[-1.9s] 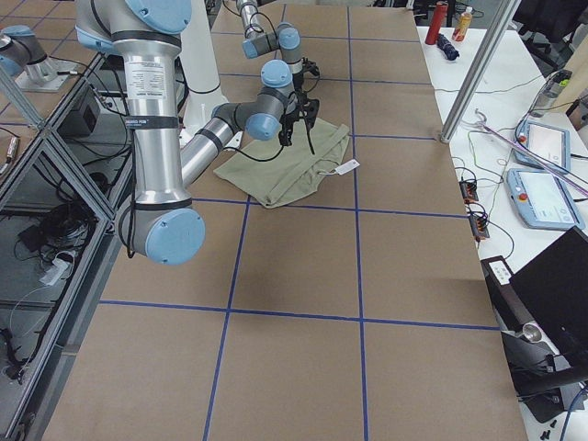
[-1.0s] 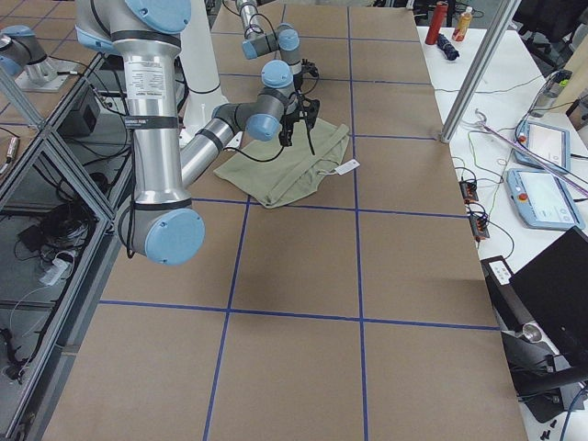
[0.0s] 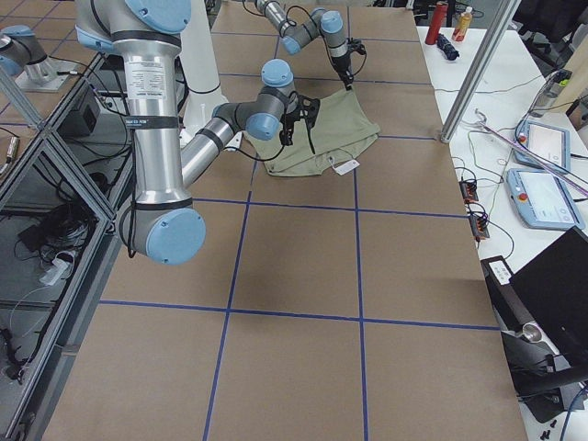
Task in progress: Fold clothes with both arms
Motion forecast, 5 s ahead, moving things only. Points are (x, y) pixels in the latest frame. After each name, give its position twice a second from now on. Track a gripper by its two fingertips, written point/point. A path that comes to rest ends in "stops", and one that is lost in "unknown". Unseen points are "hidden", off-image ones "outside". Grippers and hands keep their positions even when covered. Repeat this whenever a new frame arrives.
olive green shirt: (318, 137) (330, 134) (342, 132) stops
robot's left gripper: (347, 90)/(347, 90) (380, 100)/(380, 100) (394, 101)/(395, 103) (391, 88)/(394, 96) (371, 66)/(372, 75) (360, 60)/(362, 68) stops
robot's right gripper: (297, 122)/(291, 144) (298, 120)/(291, 142) (300, 122)/(294, 144) (302, 126)/(298, 146) (300, 128)/(300, 143) (289, 136)/(294, 149) (286, 137)/(292, 150) (289, 132)/(295, 143) (292, 135)/(296, 141) stops

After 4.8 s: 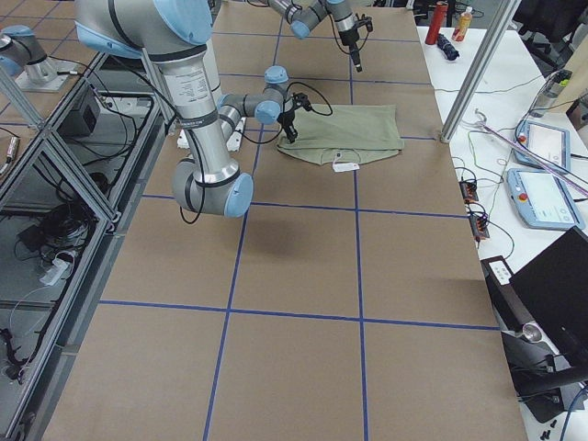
robot's right gripper: (290, 138)/(293, 143) (290, 140)/(292, 142) (290, 141)/(290, 141) (288, 142)/(288, 142) (291, 145)/(291, 145) (290, 157)/(290, 157) (283, 157)/(285, 161) (288, 137)/(295, 150) (307, 135)/(314, 147) (316, 140)/(319, 147) (314, 143)/(317, 147)

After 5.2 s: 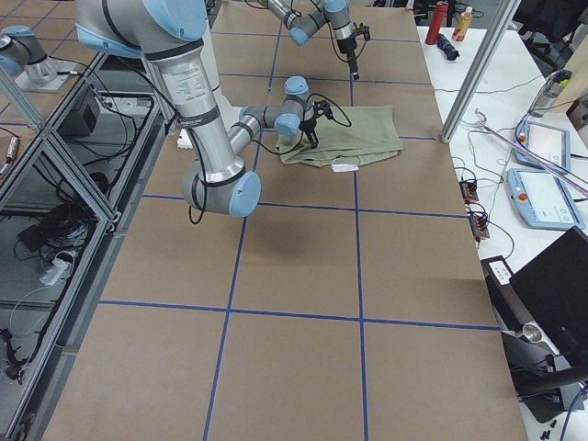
robot's right gripper: (313, 143)/(315, 148) (312, 145)/(312, 146) (313, 145)/(313, 145) (309, 156)/(309, 156) (306, 160)/(306, 160) (310, 155)/(313, 161) (328, 140)/(334, 156) (357, 143)/(363, 156) (377, 148)/(384, 162) (379, 149)/(386, 163) (385, 156)/(393, 170)

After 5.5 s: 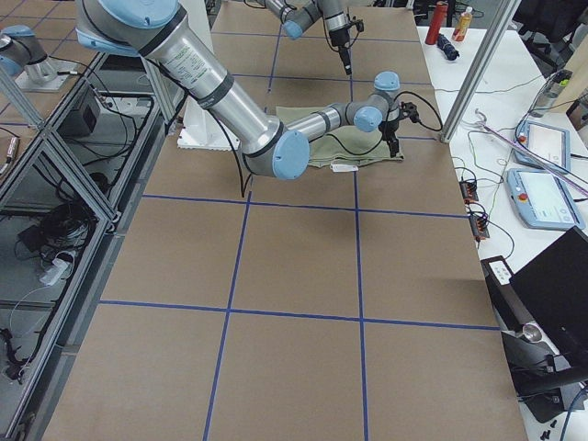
robot's left gripper: (349, 70)/(350, 75) (317, 83)/(324, 85) (284, 102)/(293, 107) (272, 107)/(280, 114) (274, 107)/(282, 114) (276, 108)/(284, 114) (280, 112)/(281, 113) (278, 109)/(279, 110) (277, 106)/(277, 106) stops
robot's right gripper: (385, 142)/(393, 157) (351, 135)/(356, 152) (327, 133)/(329, 151) (325, 132)/(326, 151) (324, 133)/(326, 151) (324, 133)/(325, 151) (324, 133)/(325, 151) (316, 135)/(312, 152) (295, 139)/(284, 153) (283, 144)/(270, 157) (284, 143)/(271, 156)

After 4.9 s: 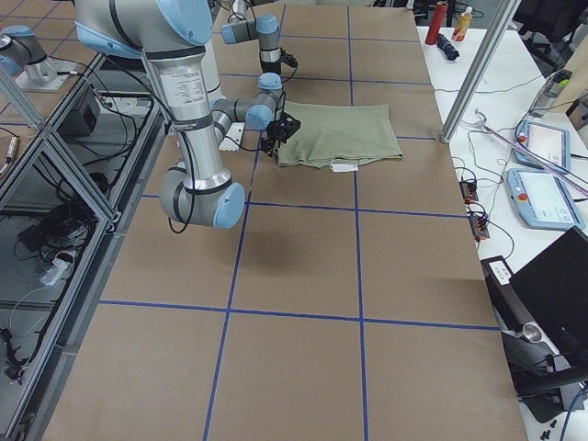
robot's left gripper: (276, 105)/(276, 105) (276, 105)/(276, 105) (276, 105)/(276, 105) (276, 105)/(276, 105) (276, 105)/(276, 105) (276, 104)/(276, 105) (266, 97)/(266, 97) (258, 93)/(258, 94) (295, 85)/(295, 86) (328, 94)/(328, 94) (346, 98)/(346, 98)
robot's right gripper: (283, 144)/(270, 156) (287, 144)/(274, 156) (286, 147)/(273, 159) (284, 149)/(273, 159) (279, 153)/(277, 154) (278, 144)/(278, 145) (266, 131)/(266, 132) (260, 126)/(259, 126) (293, 124)/(292, 125) (328, 125)/(327, 126) (350, 132)/(349, 133)

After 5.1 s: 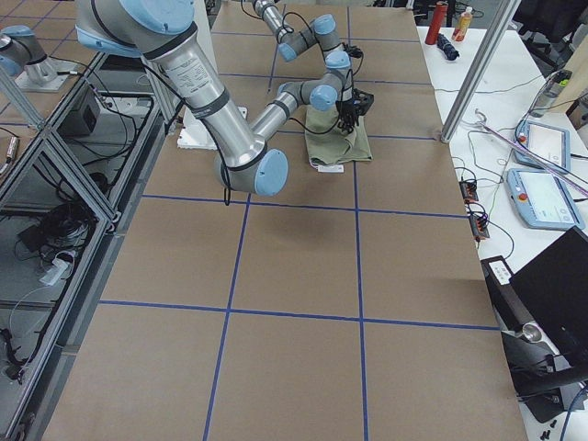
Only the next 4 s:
robot's left gripper: (348, 99)/(348, 99) (366, 93)/(369, 95) (369, 83)/(377, 89) (373, 56)/(377, 64) (370, 7)/(368, 18) outside outside outside/(334, 0) outside
robot's right gripper: (351, 133)/(351, 134) (368, 139)/(365, 143) (382, 136)/(375, 151) (396, 152)/(391, 170) (391, 213)/(397, 235) (366, 268)/(376, 298) (341, 291)/(348, 324) (325, 291)/(328, 324) (314, 293)/(314, 326)

